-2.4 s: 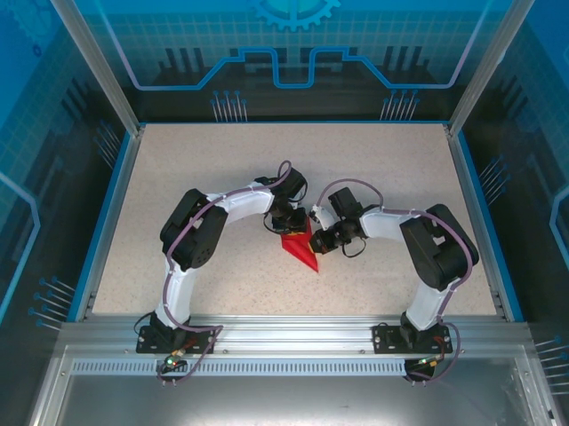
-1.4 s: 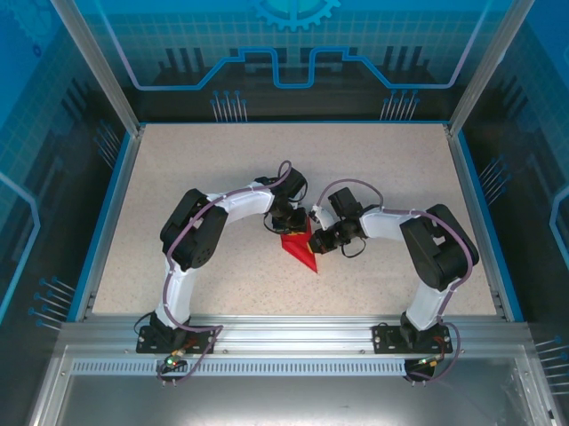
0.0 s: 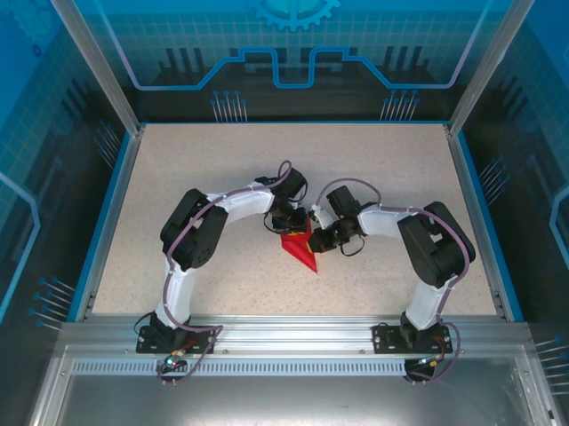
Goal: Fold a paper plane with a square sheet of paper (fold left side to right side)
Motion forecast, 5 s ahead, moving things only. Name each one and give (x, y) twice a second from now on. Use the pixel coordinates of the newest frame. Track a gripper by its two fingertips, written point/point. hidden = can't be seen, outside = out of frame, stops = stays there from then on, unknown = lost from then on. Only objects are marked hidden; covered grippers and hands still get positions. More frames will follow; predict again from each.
robot's left gripper: (298, 234)/(302, 234) (298, 234)/(302, 234) (298, 234)/(302, 234) (290, 228)/(302, 227) (297, 233)/(302, 232) (297, 248)/(300, 247) stops
robot's right gripper: (309, 249)/(309, 249) (309, 246)/(309, 246) (309, 247)/(309, 247) (308, 247)/(308, 247) (308, 247)/(308, 247) (308, 247)/(308, 247) (308, 247)/(308, 247) (311, 239)/(317, 238) (302, 267)/(306, 266) (304, 270)/(308, 270) (308, 273)/(310, 273)

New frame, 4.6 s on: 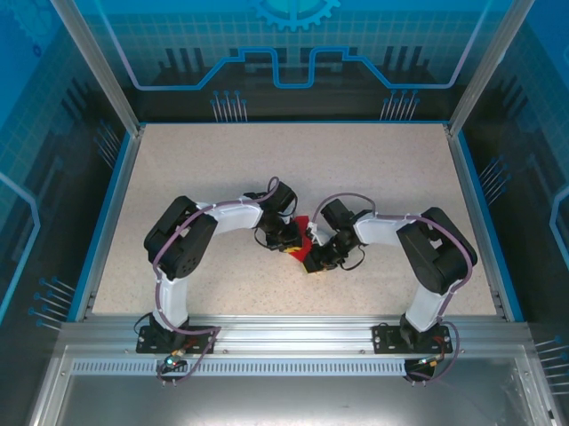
robot's left gripper: (296, 251)/(299, 250) (295, 249)/(301, 248) (298, 255)/(302, 254) (301, 261)/(304, 260) (296, 254)/(298, 254) (276, 236)/(280, 236) (295, 248)/(299, 248) stops
robot's right gripper: (305, 272)/(310, 272) (309, 273)/(310, 273) (310, 273)/(310, 273) (310, 273)/(310, 273) (310, 273)/(310, 273) (310, 272)/(310, 272) (311, 272)/(311, 272) (316, 270)/(316, 270) (310, 260)/(310, 260) (309, 262)/(309, 262) (323, 269)/(323, 269)

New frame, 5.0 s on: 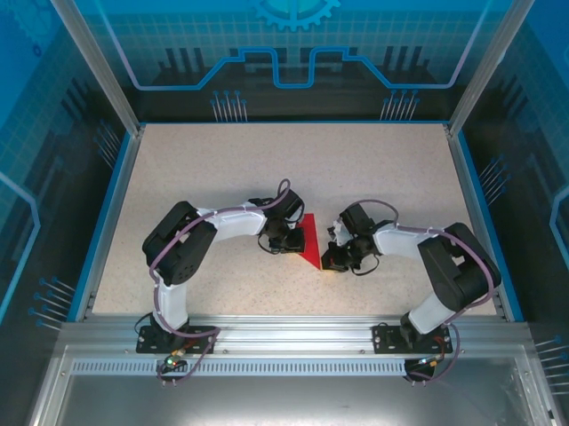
robot's left gripper: (297, 252)/(300, 252) (296, 251)/(300, 251) (296, 250)/(299, 250) (272, 236)/(278, 235) (264, 240)/(277, 236) (270, 243)/(284, 237) (278, 242)/(292, 237) (287, 243)/(301, 239) (298, 241)/(302, 240) (299, 240)/(302, 239) (300, 237)/(303, 236)
robot's right gripper: (323, 269)/(323, 269) (319, 259)/(319, 259) (317, 266)/(317, 266) (317, 266)/(317, 266) (317, 257)/(325, 257) (308, 241)/(316, 240) (313, 242)/(314, 241) (317, 242)/(317, 241) (317, 241)/(323, 240) (316, 268)/(326, 261) (310, 263)/(320, 253)

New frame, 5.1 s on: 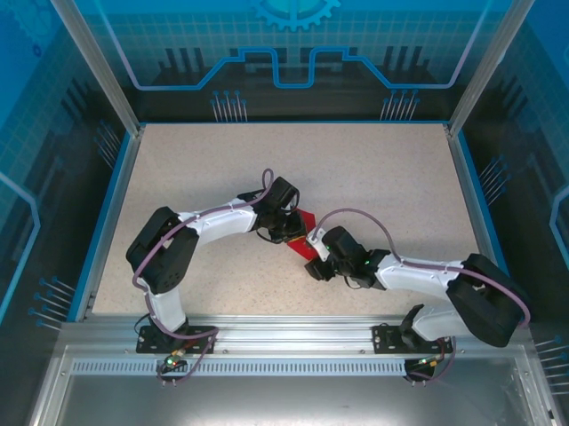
robot's left gripper: (300, 237)/(303, 236) (300, 236)/(304, 235) (284, 231)/(297, 226) (270, 229)/(281, 224) (290, 238)/(296, 236) (296, 238)/(303, 235) stops
robot's right gripper: (309, 264)/(319, 254) (308, 259)/(313, 255) (307, 254)/(308, 254) (313, 258)/(313, 258) (316, 257)/(316, 257) (318, 256)/(318, 256) (314, 255)/(314, 255) (312, 257)/(316, 255) (312, 237)/(318, 238) (313, 232)/(318, 235) (312, 232)/(317, 235)

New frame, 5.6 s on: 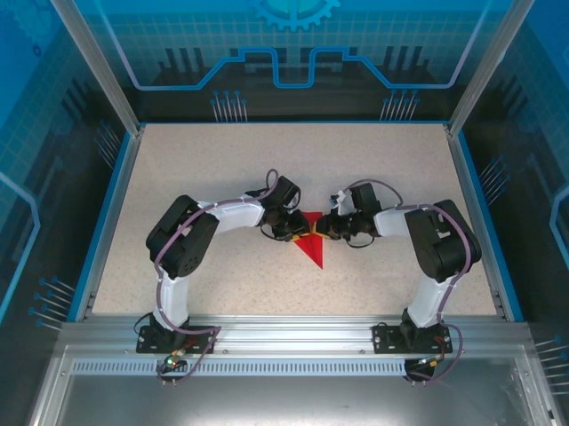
robot's right gripper: (313, 231)/(314, 231) (317, 233)/(317, 233) (320, 232)/(320, 232) (322, 227)/(322, 227) (324, 231)/(324, 231) stops

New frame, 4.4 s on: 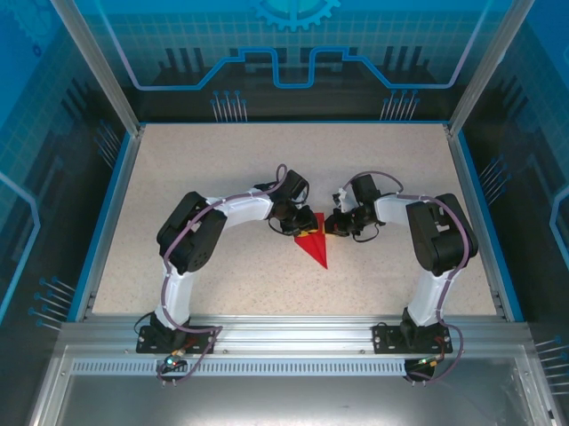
robot's right gripper: (324, 232)/(324, 232) (324, 232)/(324, 232) (324, 232)/(324, 232) (331, 217)/(336, 218) (313, 247)/(317, 248) (314, 253)/(319, 254) (316, 260)/(321, 261) (315, 262)/(320, 262) (317, 262)/(321, 263) (318, 263)/(321, 264) (320, 266)/(323, 267)

